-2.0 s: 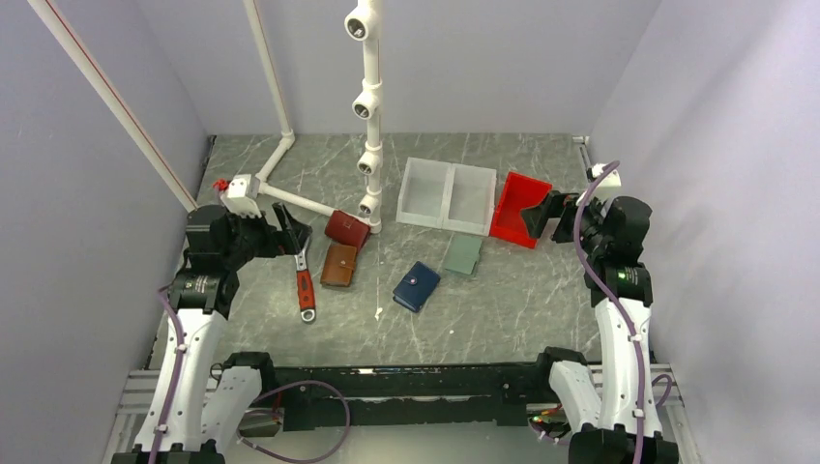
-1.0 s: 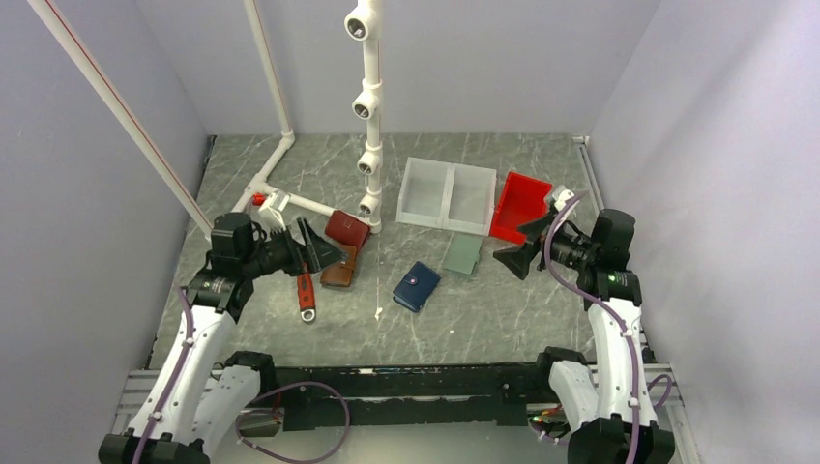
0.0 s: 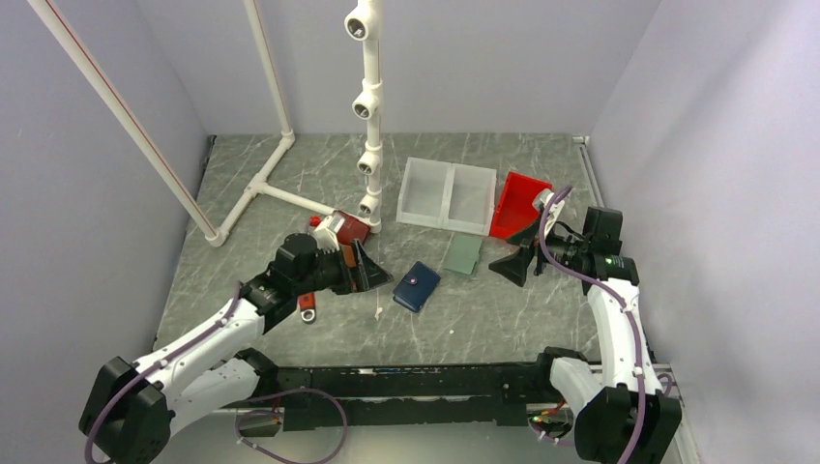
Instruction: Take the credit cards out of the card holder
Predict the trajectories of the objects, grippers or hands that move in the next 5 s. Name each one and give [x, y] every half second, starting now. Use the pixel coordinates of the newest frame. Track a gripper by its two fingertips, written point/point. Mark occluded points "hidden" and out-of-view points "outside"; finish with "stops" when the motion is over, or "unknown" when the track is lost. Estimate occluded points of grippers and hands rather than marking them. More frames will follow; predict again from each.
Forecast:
robot's left gripper: [370, 280]/[392, 277] [373, 282]/[394, 275] [378, 288]/[397, 281] [387, 290]/[401, 285] [390, 288]/[405, 284] [388, 283]/[409, 278] [388, 280]/[411, 277] [386, 286]/[408, 285] [396, 291]/[413, 289] [407, 289]/[407, 289] [411, 301]/[411, 301]
robot's right gripper: [490, 264]/[506, 240] [490, 264]/[506, 240] [489, 265]/[505, 240] [488, 266]/[503, 241] [485, 268]/[499, 244] [486, 268]/[500, 241] [486, 269]/[500, 241] [486, 269]/[501, 240] [486, 270]/[502, 241] [486, 271]/[500, 242] [468, 288]/[475, 258]

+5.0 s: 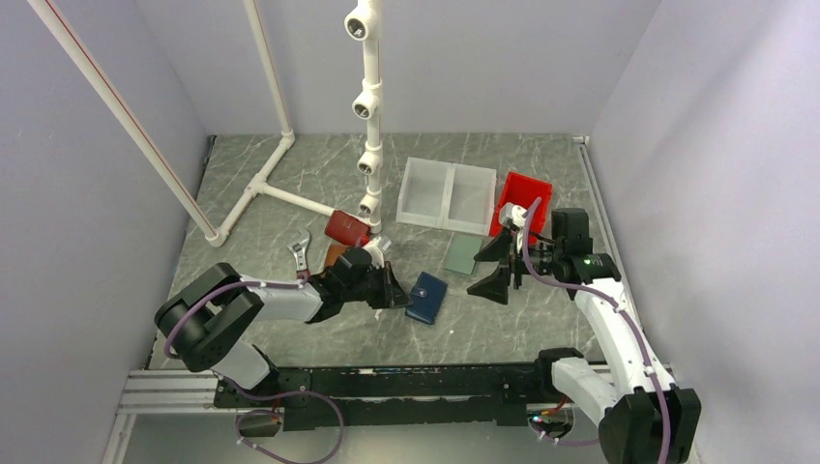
robot's left gripper: [411, 301]/[411, 301] [411, 303]/[411, 303] [375, 297]/[399, 296] [399, 286]/[427, 291] [402, 289]/[425, 295] [407, 290]/[429, 296] [412, 293]/[424, 296] [415, 295]/[415, 295] [408, 298]/[408, 298] [410, 300]/[410, 300] [418, 299]/[418, 299]
robot's right gripper: [468, 288]/[474, 258] [466, 290]/[471, 262] [467, 289]/[474, 258] [468, 286]/[476, 255] [468, 284]/[477, 254] [468, 283]/[478, 254] [468, 283]/[478, 254] [468, 284]/[476, 255] [462, 289]/[468, 260] [460, 289]/[467, 261] [452, 291]/[459, 268]

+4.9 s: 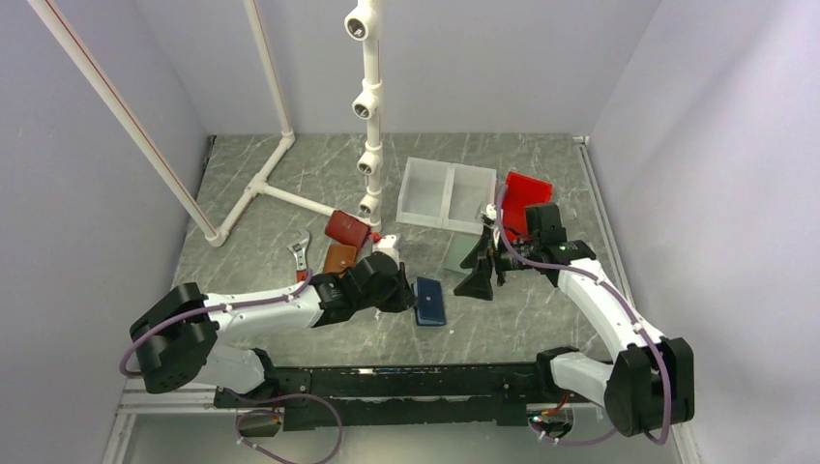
blue card holder: [430, 301] [434, 300] [437, 300] [440, 300] [443, 301] [445, 301] [447, 301] [447, 301] [434, 305] stops
robot's left gripper: [416, 300]/[416, 300] [425, 296]/[425, 296] [429, 295]/[429, 295] [429, 295]/[429, 295] [427, 296]/[427, 296] [422, 296]/[422, 296] [416, 290]/[416, 290] [410, 292]/[410, 292] [380, 309]/[380, 309] [378, 313]/[378, 313] [381, 314]/[386, 313]
robot's right gripper: [454, 290]/[460, 266] [442, 286]/[454, 270] [438, 288]/[453, 276] [438, 290]/[453, 279] [443, 287]/[453, 280] [450, 281]/[453, 280] [451, 282]/[454, 279] [450, 278]/[455, 273] [447, 286]/[451, 279] [444, 291]/[446, 288] [429, 307]/[430, 305]

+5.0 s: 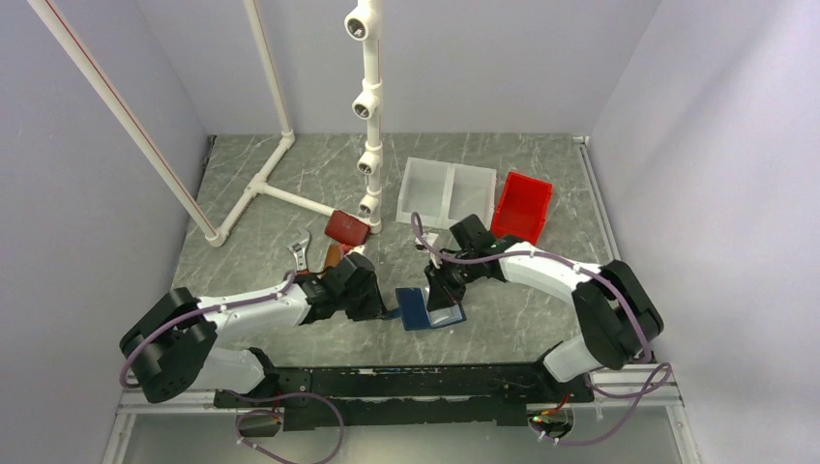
robot's left gripper: [381, 314]/[387, 313] [372, 314]/[387, 309] [405, 307]/[410, 306] [411, 309]/[411, 309] [402, 310]/[402, 310] [401, 311]/[401, 311] [403, 312]/[403, 312] [403, 309]/[405, 309] [396, 303]/[406, 303] [409, 309]/[417, 309] [408, 309]/[411, 308]
robot's right gripper: [428, 308]/[429, 306] [418, 309]/[419, 307] [417, 310]/[418, 308] [426, 295]/[428, 293] [445, 292]/[446, 289] [449, 303]/[449, 301] [443, 310]/[443, 307] [434, 310]/[435, 307] [414, 297]/[416, 295] [408, 300]/[410, 298] [415, 293]/[416, 290]

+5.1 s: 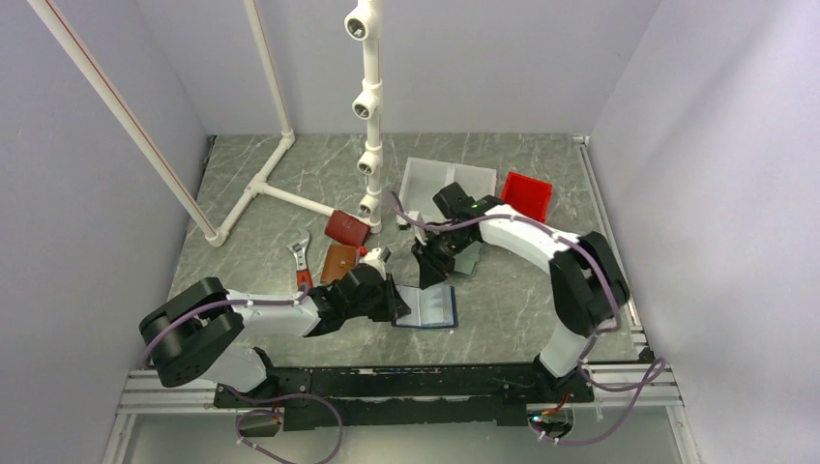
robot's left gripper: [407, 310]/[410, 310] [405, 312]/[408, 311] [412, 315]/[417, 314] [415, 316]/[421, 314] [415, 316]/[423, 314] [418, 316]/[431, 313] stops
robot's right gripper: [421, 287]/[422, 283] [450, 319]/[447, 299] [452, 320]/[447, 302] [450, 325]/[443, 307] [450, 327]/[443, 310] [450, 327]/[443, 311] [450, 329]/[443, 311] [437, 312]/[434, 296] [441, 297]/[441, 293] [441, 293]/[442, 287] [435, 292]/[436, 283]

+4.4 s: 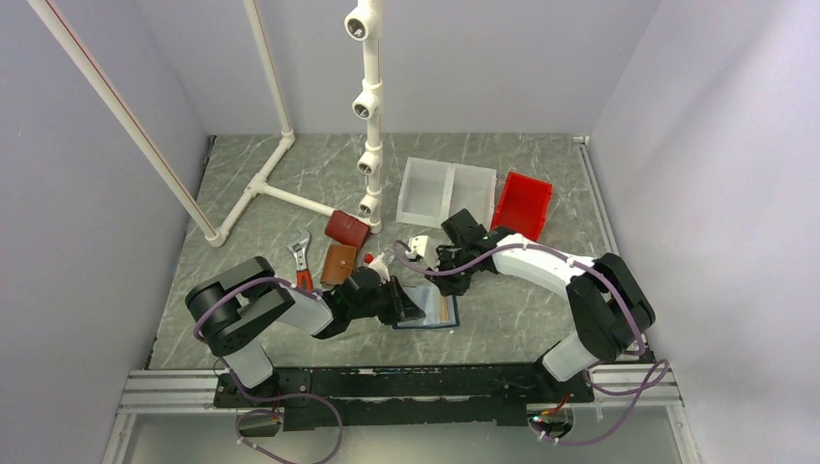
robot's right gripper: [442, 294]/[443, 288] [436, 292]/[438, 284] [430, 292]/[432, 279] [425, 294]/[428, 278] [424, 294]/[429, 277] [424, 298]/[429, 282] [425, 289]/[430, 278] [418, 291]/[425, 276] [414, 296]/[421, 279] [413, 304]/[420, 285] [416, 303]/[423, 284]

